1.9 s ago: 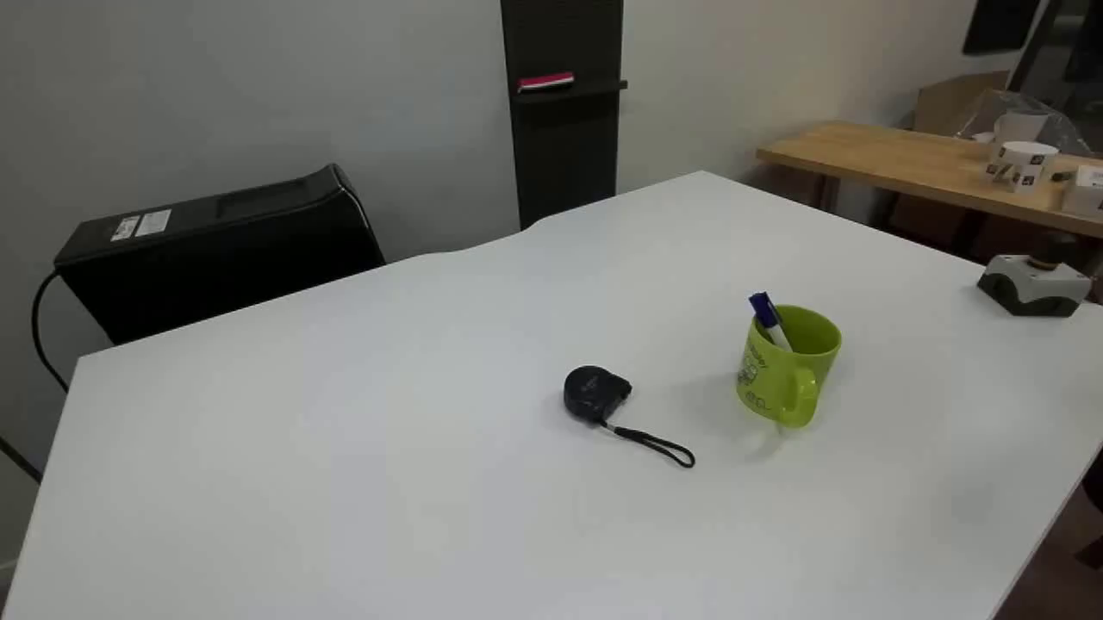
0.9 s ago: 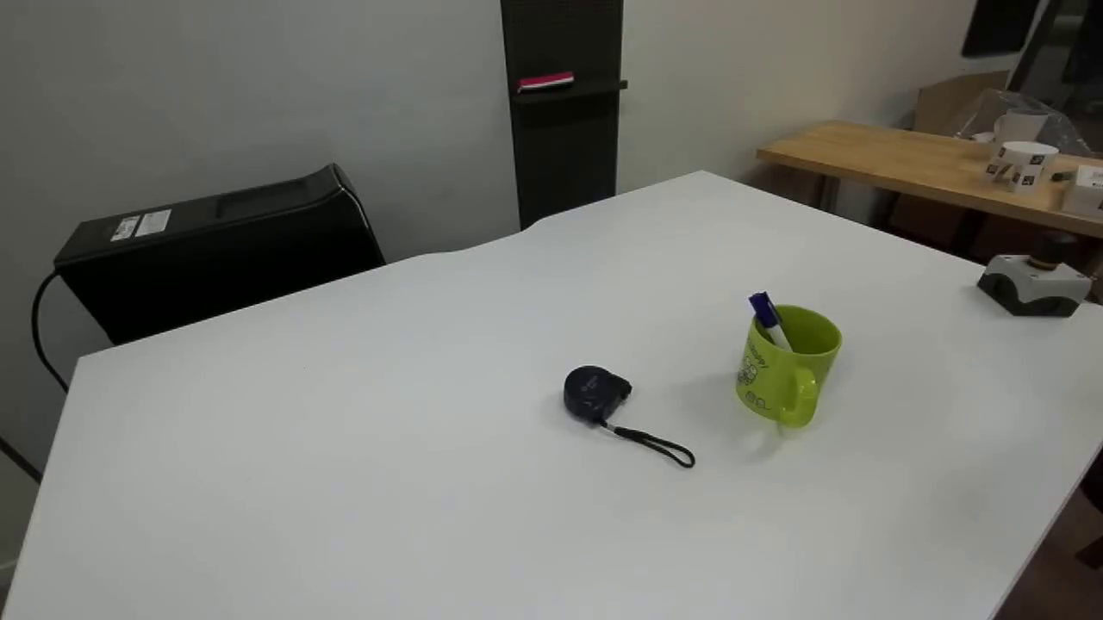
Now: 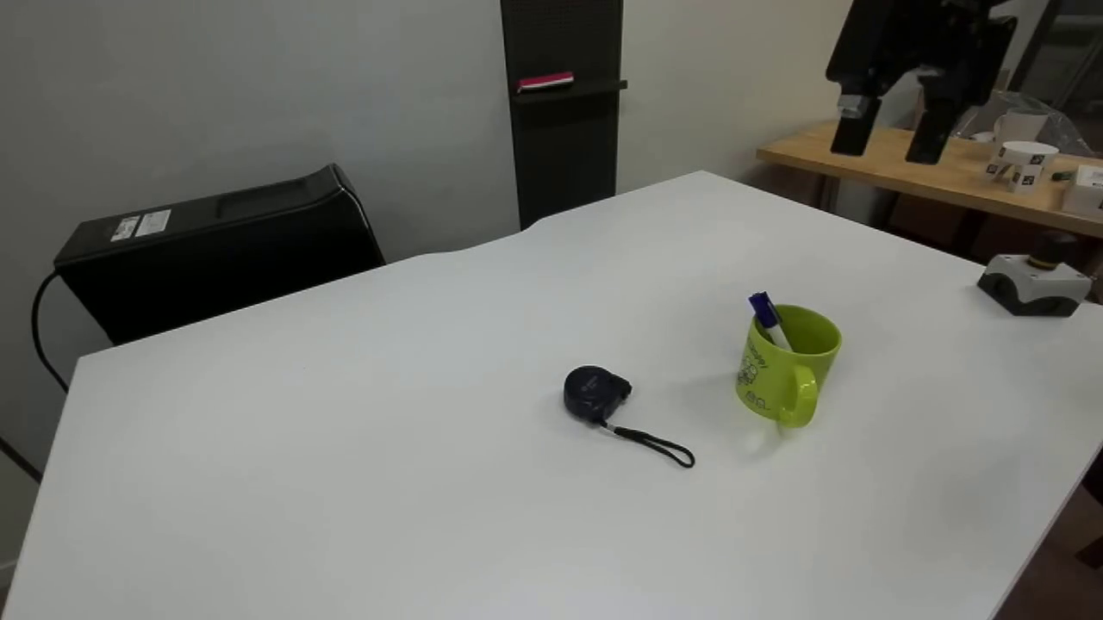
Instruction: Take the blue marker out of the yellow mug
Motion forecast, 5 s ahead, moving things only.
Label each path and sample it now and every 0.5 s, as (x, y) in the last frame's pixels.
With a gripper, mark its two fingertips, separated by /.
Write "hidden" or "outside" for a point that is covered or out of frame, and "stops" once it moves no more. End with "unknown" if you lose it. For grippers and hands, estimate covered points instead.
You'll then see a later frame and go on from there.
gripper: (916, 161)/(848, 155) (847, 159)/(782, 154) (821, 201)/(757, 200) (811, 231)/(742, 232) (813, 237)/(743, 238) (815, 241)/(745, 244) (819, 266)/(755, 278) (820, 285)/(760, 301) (814, 289)/(755, 307) (813, 289)/(754, 309) (807, 297)/(758, 315)

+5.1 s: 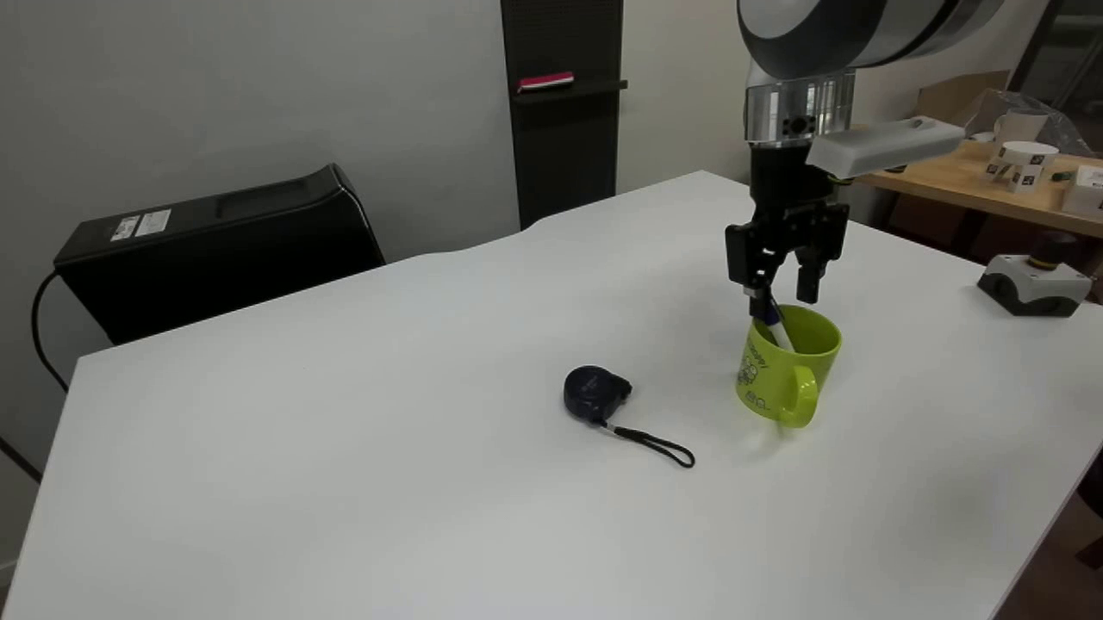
blue-capped white marker: (782, 339) (789, 336) (790, 330) (785, 306) (762, 272) (742, 241) (723, 227) (704, 240) (684, 253) (670, 259) (658, 262)
gripper: (805, 300)/(760, 316) (783, 303)/(768, 309) (784, 299)/(772, 304) (782, 270)/(769, 273) (758, 231)/(744, 233) (742, 188)/(728, 189) (730, 202)/(717, 203) (706, 219)/(694, 220) (698, 236)/(686, 237) (663, 190)/(651, 190) (665, 243)/(653, 243)

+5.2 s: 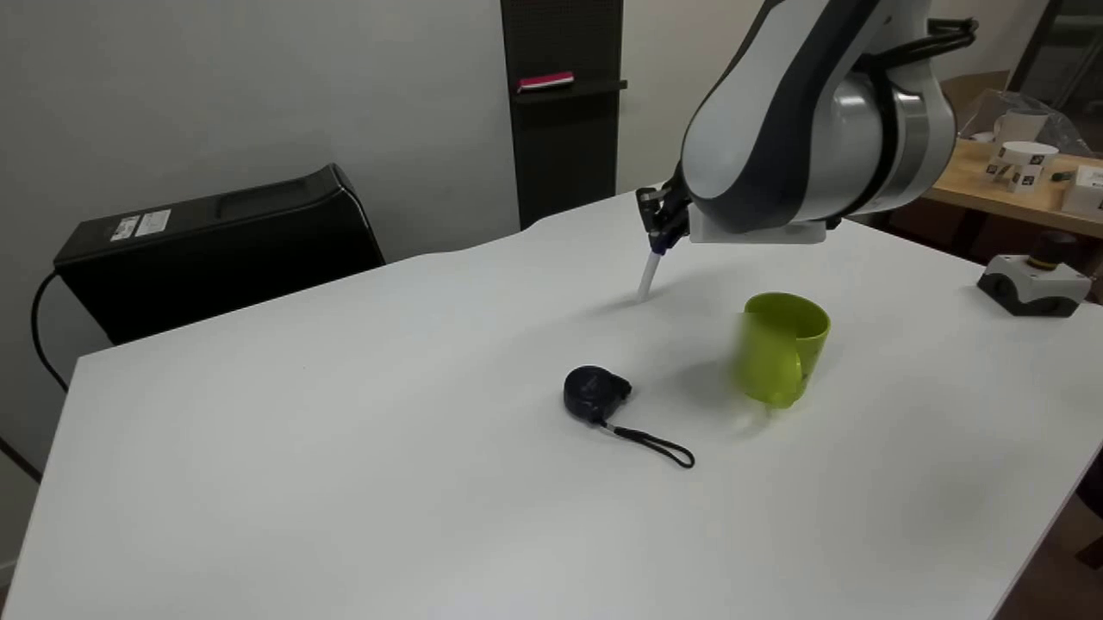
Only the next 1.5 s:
blue-capped white marker: (653, 263) (662, 279) (684, 323) (695, 319)
gripper: (666, 243)/(654, 242) (684, 271)/(663, 271) (733, 300)/(682, 303) (750, 285)/(687, 288)

